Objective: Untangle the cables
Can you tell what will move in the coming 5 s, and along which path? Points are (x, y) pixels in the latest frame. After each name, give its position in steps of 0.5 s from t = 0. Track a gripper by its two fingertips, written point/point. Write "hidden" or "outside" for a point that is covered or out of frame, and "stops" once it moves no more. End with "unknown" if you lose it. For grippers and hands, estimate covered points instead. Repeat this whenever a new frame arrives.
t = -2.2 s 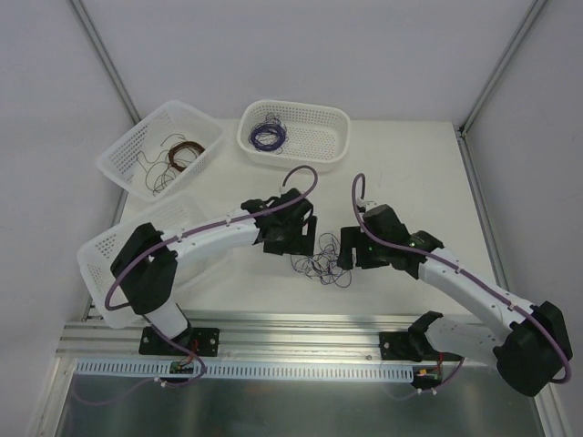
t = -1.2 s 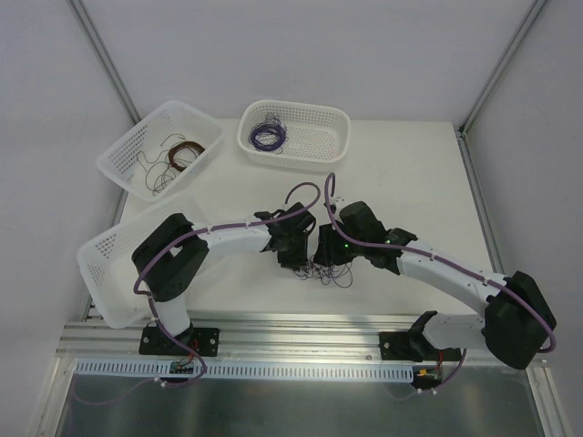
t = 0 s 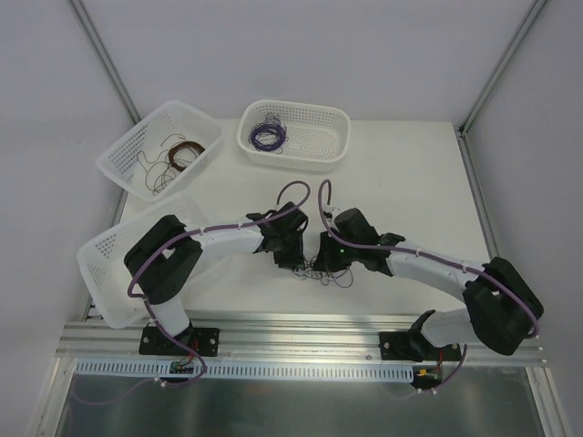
thin brown cable: (321, 262) (324, 250) (338, 228) (380, 200) (397, 186) (342, 204) (334, 217) (324, 216) (309, 204) (266, 159) (197, 115)
thin white cable: (322, 262) (330, 261) (334, 260) (338, 263) stops
robot's left gripper: (298, 268)/(304, 267) (298, 269)/(304, 268) (299, 269)/(303, 268) (300, 269)/(303, 268) (295, 261)/(309, 258) (291, 232)/(318, 232) (299, 210)/(321, 227) (320, 215)/(336, 233) (325, 223)/(325, 224) (288, 161)/(289, 162) (201, 93)/(202, 93)
robot's right gripper: (314, 267)/(314, 267) (325, 227)/(325, 227) (355, 205)/(355, 205) (403, 167)/(403, 167) (389, 164)/(389, 164) (353, 190)/(353, 190) (334, 201)/(334, 201) (326, 201)/(326, 201) (334, 204)/(336, 203) (348, 223)/(377, 214) (354, 233)/(386, 224)

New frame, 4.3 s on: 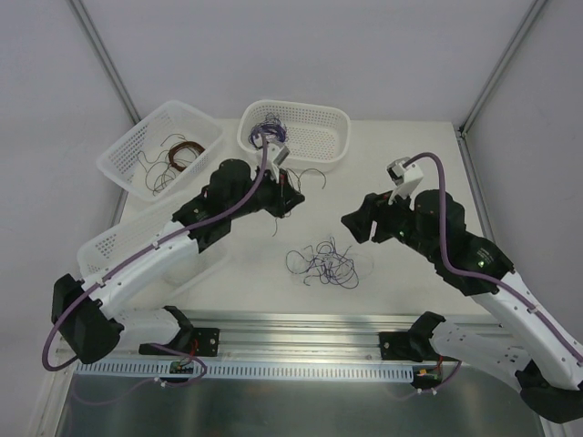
tangled purple cables: (324, 263) (324, 263) (324, 263) (324, 263) (324, 263) (324, 263) (324, 263) (325, 263) (323, 257) (313, 254) (311, 255)
thin brown cable: (293, 189) (213, 99) (167, 149) (171, 148) stops
thin white cable: (329, 263) (329, 263) (329, 263) (329, 263) (329, 263) (329, 263) (329, 263) (327, 259) (322, 240) (322, 214) (314, 203)
thin white cable: (341, 264) (341, 264) (341, 264) (341, 264) (341, 264) (341, 264) (341, 264) (339, 263) (331, 258) (322, 252) (319, 251)
thin white cable: (322, 269) (322, 269) (322, 269) (322, 269) (322, 269) (322, 269) (322, 269) (321, 268) (316, 268) (307, 268) (305, 268)
robot's left gripper: (304, 196)/(304, 196) (229, 102)/(230, 102) (167, 112)/(177, 110) (156, 134)/(184, 122) (231, 194)/(259, 188) (281, 247)/(307, 258) (301, 243)/(314, 259) (310, 253)/(310, 253) (313, 218)/(313, 218) (319, 196)/(320, 197) (299, 175)/(300, 176)
robot's right gripper: (343, 217)/(364, 210) (353, 231)/(385, 222) (349, 234)/(381, 224) (346, 238)/(378, 227) (341, 251)/(371, 243) (342, 259)/(370, 256) (344, 255)/(372, 253) (346, 256)/(373, 254) (348, 254)/(375, 253) (350, 252)/(377, 251) (339, 249)/(363, 245)

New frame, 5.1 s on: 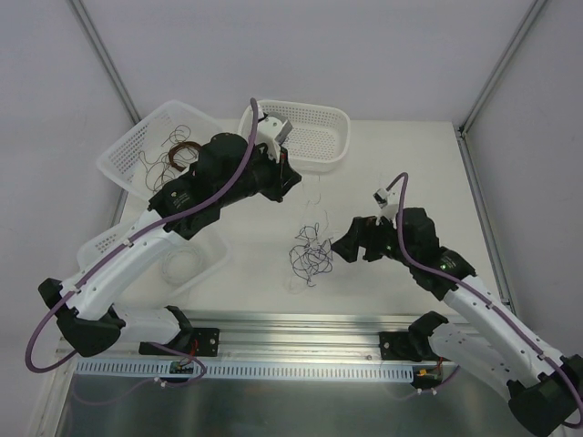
thin white cable: (312, 200) (312, 199) (284, 176) (252, 137) (208, 100) (154, 77) hidden (180, 260) stops
thin white cable: (318, 251) (316, 249) (321, 250) (320, 249) (316, 248) (318, 248) (318, 248) (321, 246) (336, 237) (352, 228) (349, 224)
thin white cable: (304, 268) (304, 268) (307, 269) (309, 269) (312, 268) (316, 268) (316, 268) (317, 267) (319, 265) stops
robot's left gripper: (301, 176)/(301, 176) (303, 179)/(304, 179) (264, 165)/(265, 166) (222, 111)/(223, 111) (178, 73)/(179, 73) (127, 79)/(129, 79) (123, 148)/(125, 148) (155, 211)/(162, 210) (174, 219)/(210, 215) (254, 223)/(283, 235) (318, 221)/(338, 242)
robot's right gripper: (332, 245)/(354, 240) (315, 230)/(324, 227) (344, 236)/(344, 236) (362, 261)/(364, 261) (371, 266)/(372, 266) (378, 265)/(379, 265) (376, 265)/(377, 265) (374, 265)/(375, 266) (373, 253)/(374, 253) (368, 221)/(368, 221) (358, 214)/(358, 214)

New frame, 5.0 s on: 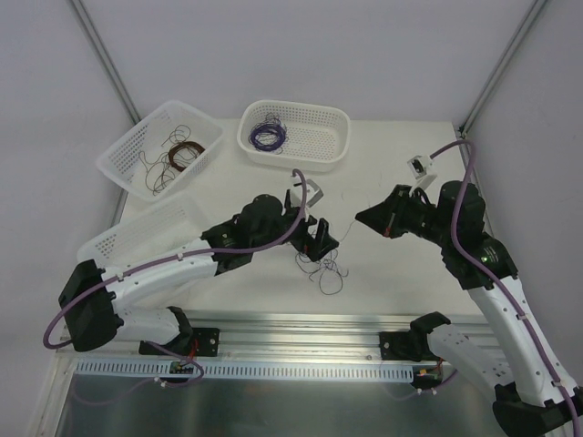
tangled purple cables: (320, 262) (321, 263) (322, 265) (321, 263) (316, 263) (313, 262) (306, 257) (289, 257) (282, 267) stops
thin white cable: (349, 224) (345, 225) (335, 231) (326, 231) (317, 226) (296, 210) (253, 183) (204, 173) (173, 180) (193, 205) (181, 227)
thin white cable: (322, 261) (322, 261) (322, 261) (322, 260) (317, 257) (315, 251) (314, 246) (312, 256) (311, 261) stops
robot's left gripper: (318, 221)/(338, 242) (347, 244)/(349, 247) (342, 234)/(342, 234) (334, 221)/(335, 221) (325, 201)/(326, 201) (306, 172)/(307, 172) (210, 111)/(211, 111) (148, 94)/(149, 94) (175, 109)/(177, 109) (202, 127)/(203, 127) (174, 127)/(175, 127)
robot's right gripper: (358, 214)/(358, 214) (359, 214)/(359, 214) (360, 232)/(370, 232) (343, 260)/(357, 262) (325, 262)/(338, 263) (322, 268)/(329, 271) (336, 266)/(339, 267) (355, 265)/(357, 266) (379, 248)/(386, 252) (330, 252)/(347, 251) (324, 256)/(349, 252)

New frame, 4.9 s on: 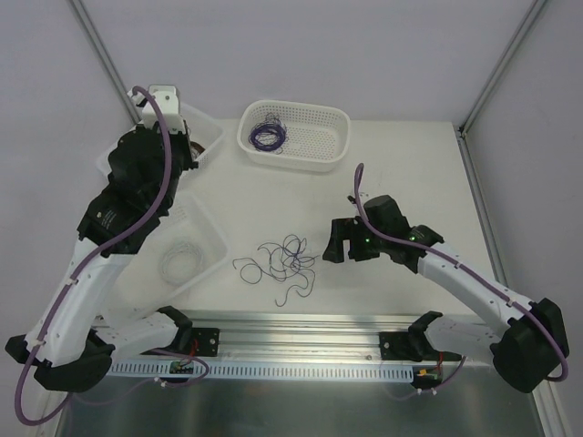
tangled purple cables: (282, 267) (282, 267) (282, 267) (282, 267) (282, 267) (282, 267) (286, 264) (308, 261) (333, 267) (330, 268) (330, 272)
thin white cable: (182, 218) (179, 249) (180, 258) stops
thin white cable: (310, 261) (310, 261) (310, 261) (310, 261) (310, 261) (311, 261) (329, 246) (357, 213) (365, 196) (354, 190) (355, 196)
robot's left gripper: (183, 131)/(185, 131) (159, 163)/(160, 163) (152, 229)/(155, 228) (165, 235)/(196, 223) (219, 232)/(249, 232) (259, 247)/(288, 251) (266, 250)/(295, 254) (273, 246)/(302, 250) (297, 237)/(321, 253) (329, 228)/(349, 256) (352, 240)/(352, 241)
robot's right gripper: (324, 256)/(348, 253) (324, 257)/(350, 253) (327, 257)/(353, 253) (329, 259)/(354, 255) (323, 258)/(346, 254) (316, 253)/(332, 247) (340, 245)/(340, 245) (370, 203)/(370, 203) (370, 188)/(370, 188) (358, 187)/(358, 187) (359, 193)/(360, 192)

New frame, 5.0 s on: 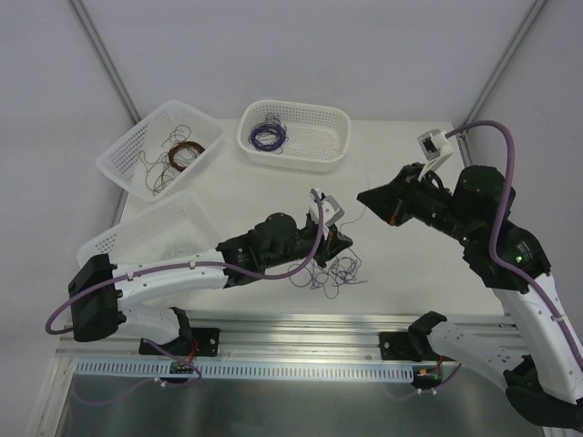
thin white cable: (355, 197) (330, 229) (308, 225) (283, 203) (237, 216) (185, 240) (182, 253) (182, 259) stops
robot's left gripper: (352, 240)/(352, 240) (345, 233)/(345, 234) (323, 198)/(323, 198) (300, 168)/(301, 168) (229, 154)/(229, 155) (175, 179)/(176, 178) (166, 222)/(192, 216) (189, 222)/(221, 218) (264, 244)/(291, 258) (319, 261)/(336, 276) (330, 267)/(331, 267)
robot's right gripper: (359, 194)/(361, 193) (350, 243)/(362, 240) (347, 249)/(359, 245) (344, 252)/(357, 249) (344, 252)/(357, 249) (344, 253)/(357, 249) (345, 254)/(359, 250) (346, 255)/(359, 251) (350, 254)/(365, 252) (363, 251)/(389, 251) (365, 255)/(397, 256)

